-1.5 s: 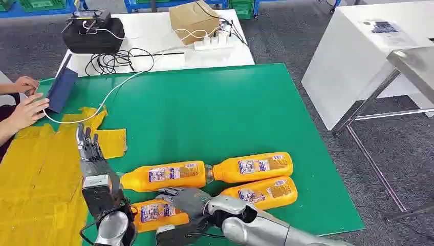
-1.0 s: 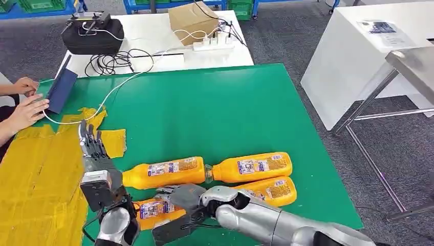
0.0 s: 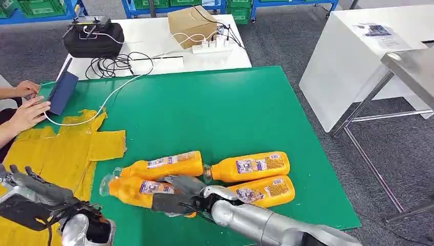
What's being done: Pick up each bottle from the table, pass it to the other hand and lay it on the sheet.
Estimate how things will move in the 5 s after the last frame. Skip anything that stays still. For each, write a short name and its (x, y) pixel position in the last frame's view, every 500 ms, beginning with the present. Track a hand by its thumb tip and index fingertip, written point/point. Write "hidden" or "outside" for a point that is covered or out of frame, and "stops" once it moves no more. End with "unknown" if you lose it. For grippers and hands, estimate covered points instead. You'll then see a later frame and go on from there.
orange detergent bottle: (151, 194) (153, 188) (155, 182) (185, 159) (179, 169) (163, 182) (152, 186) (144, 185) (136, 184) (125, 160) (107, 133)
left robot hand: (28, 167)/(1, 165) (71, 172)/(50, 159) (114, 177)/(99, 152) (118, 187)/(136, 155) (122, 190)/(141, 161) (126, 189)/(144, 158) (131, 190)/(144, 158) (138, 193)/(143, 162) (146, 196)/(141, 166) (146, 170)/(130, 140) (121, 147)/(106, 113)
right robot hand: (166, 213)/(158, 179) (167, 216)/(163, 174) (167, 218)/(167, 170) (189, 200)/(201, 152) (189, 207)/(194, 161) (180, 217)/(179, 172) (173, 219)/(166, 174) (168, 216)/(154, 169) (162, 213)/(142, 165) (170, 203)/(164, 160) (192, 183)/(193, 132)

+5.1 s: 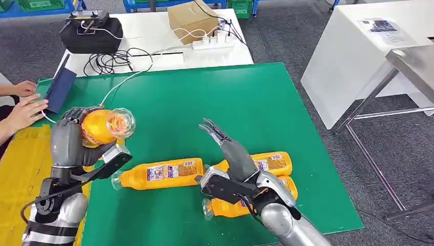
orange detergent bottle: (103, 127) (97, 134) (91, 141) (87, 147) (90, 147) (77, 151) (42, 158) (22, 163) hidden hidden hidden
orange detergent bottle: (159, 174) (159, 174) (159, 174) (159, 174) (159, 174) (159, 176) (158, 182) (157, 178) (156, 158) (155, 138) (146, 136)
left robot hand: (115, 143)/(100, 107) (110, 146)/(101, 116) (106, 149)/(102, 125) (103, 151)/(105, 131) (110, 149)/(116, 128) (113, 142)/(120, 118) (109, 128)/(116, 100) (108, 126)/(116, 94) (108, 145)/(120, 110) (109, 163)/(125, 125) (113, 170)/(130, 130)
right robot hand: (197, 179)/(199, 125) (197, 177)/(197, 129) (197, 175)/(195, 133) (195, 174)/(190, 138) (184, 180)/(179, 143) (175, 187)/(170, 151) (170, 195)/(166, 163) (166, 195)/(165, 164) (166, 183)/(169, 148) (167, 170)/(173, 133) (159, 170)/(166, 132)
human hand on the left: (26, 100)/(40, 94) (26, 100)/(40, 94) (26, 100)/(41, 94) (28, 105)/(43, 99) (39, 128)/(53, 125) (45, 141)/(60, 140) outside outside outside outside outside

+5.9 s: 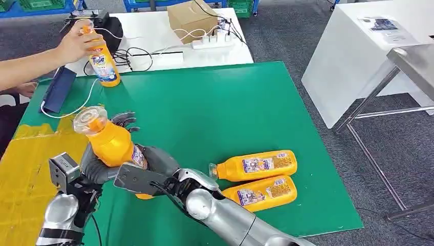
orange detergent bottle: (119, 153) (120, 153) (119, 156) (94, 171) (87, 174) (85, 172) (83, 171) (81, 174) (51, 179) (20, 184) (15, 185)
orange detergent bottle: (252, 196) (252, 196) (252, 196) (252, 196) (252, 196) (252, 195) (252, 194) (251, 200) (231, 180) (212, 161) (207, 139)
left robot hand: (122, 170)/(139, 128) (124, 170)/(135, 131) (138, 167)/(114, 137) (117, 181)/(113, 145) (110, 183)/(113, 146) (108, 180)/(112, 145) (107, 178)/(111, 145) (122, 175)/(129, 140) (115, 172)/(125, 138) (107, 168)/(122, 136) (112, 172)/(129, 142)
right robot hand: (136, 186)/(138, 145) (137, 187)/(139, 147) (166, 172)/(173, 127) (216, 195)/(222, 142) (239, 202)/(241, 154) (255, 202)/(252, 161) (270, 203)/(264, 169) (269, 209)/(267, 179) (247, 202)/(251, 168) (225, 194)/(235, 158) (215, 178)/(231, 141)
human hand on the left: (83, 31)/(93, 22) (21, 87)/(27, 93) outside outside outside outside (15, 132)/(22, 132) (39, 169)/(33, 183) (36, 165)/(31, 183) (33, 162)/(30, 184) (64, 165)/(46, 181)
human hand on the right: (31, 93)/(37, 84) (31, 93)/(38, 84) (31, 96)/(37, 88) (25, 78)/(37, 82) (26, 72)/(39, 79) (29, 70)/(41, 78) (32, 69)/(43, 76) (29, 67)/(41, 74) (26, 72)/(38, 77) (22, 77)/(35, 80) (22, 77)/(34, 80)

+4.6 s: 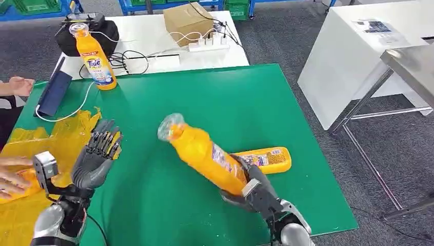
orange detergent bottle: (14, 185) hidden hidden hidden hidden (103, 69) stops
orange detergent bottle: (208, 157) (206, 137) (186, 143) (165, 152) (149, 157) (137, 162) (142, 168) (147, 173) (128, 165) (104, 154) (81, 169)
left robot hand: (106, 167)/(121, 136) (114, 173)/(130, 143) (120, 177)/(138, 149) (129, 179)/(145, 148) (138, 179)/(151, 142) (146, 181)/(156, 139) (153, 189)/(159, 148) (160, 195)/(164, 154) (143, 184)/(145, 146) (121, 169)/(121, 135) (95, 182)/(104, 151)
right robot hand: (221, 193)/(232, 156) (214, 176)/(230, 141) (200, 182)/(213, 144) (185, 191)/(193, 151) (172, 196)/(179, 157) (161, 201)/(167, 163) (159, 209)/(169, 170) (159, 212)/(166, 162) (190, 195)/(193, 142) (229, 173)/(229, 121) (258, 166)/(253, 121)
human hand on the left: (32, 161)/(30, 184) outside outside outside outside (92, 43)/(106, 50) outside outside outside outside outside

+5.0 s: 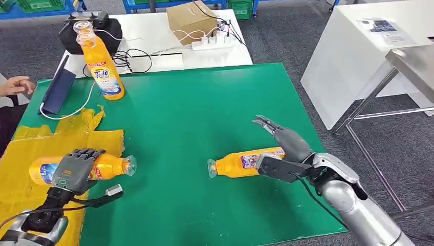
orange detergent bottle: (81, 169) (73, 162) (73, 161) (74, 160) (70, 161) (48, 165) (26, 170) (4, 162) (24, 120) (97, 80) (106, 80)
orange detergent bottle: (253, 162) (253, 162) (251, 161) (250, 159) (248, 157) (249, 157) (250, 156) (205, 133) (193, 141) (194, 154) (168, 158)
left robot hand: (95, 182)/(104, 151) (88, 175)/(96, 140) (103, 171)/(106, 139) (118, 167)/(117, 138) (131, 163)/(126, 136) (135, 159)/(131, 132) (138, 156)/(135, 128) (103, 169)/(122, 142) (115, 177)/(126, 136) (141, 186)/(147, 138) (157, 196)/(162, 136)
right robot hand: (258, 166)/(253, 121) (270, 162)/(266, 124) (262, 165)/(262, 128) (254, 168)/(259, 132) (248, 170)/(256, 136) (248, 168)/(255, 140) (248, 167)/(255, 144) (209, 157)/(219, 126) (194, 166)/(207, 131) (197, 180)/(208, 143) (178, 185)/(184, 146)
human hand on the left: outside outside outside outside (55, 150)/(50, 166) (64, 151)/(55, 169) (72, 151)/(60, 173) outside outside (74, 59)/(88, 58) (68, 82)/(83, 86)
human hand on the right: (28, 77)/(35, 85) (35, 88)/(44, 80) (36, 86)/(44, 80) (36, 85)/(45, 79) (37, 85)/(45, 79) (37, 86)/(45, 80) (38, 87)/(45, 82) (29, 92)/(36, 90) (25, 102)/(30, 109) outside outside

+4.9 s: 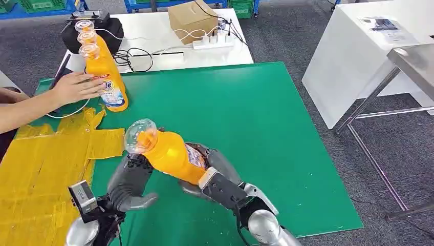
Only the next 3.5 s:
orange detergent bottle: (171, 156) (156, 165) (155, 166) (155, 167) (152, 165) (134, 156) (114, 166) (95, 176)
left robot hand: (157, 196)/(160, 135) (158, 196)/(170, 144) (161, 189)/(171, 147) (165, 184)/(172, 150) (165, 181)/(167, 149) (154, 169)/(134, 136) (136, 178)/(127, 146) (118, 187)/(121, 156)
right robot hand: (180, 183)/(186, 143) (166, 194)/(174, 155) (160, 196)/(173, 159) (155, 198)/(173, 164) (161, 199)/(178, 161) (184, 195)/(190, 142) (212, 189)/(209, 139) (241, 183)/(228, 136)
human hand on the left: (83, 73)/(99, 77) (10, 120)/(17, 121) outside outside outside outside outside (14, 116)/(26, 116)
human hand on the right: outside (25, 102)/(30, 109) (28, 98)/(34, 97) (31, 95)/(37, 88) stops

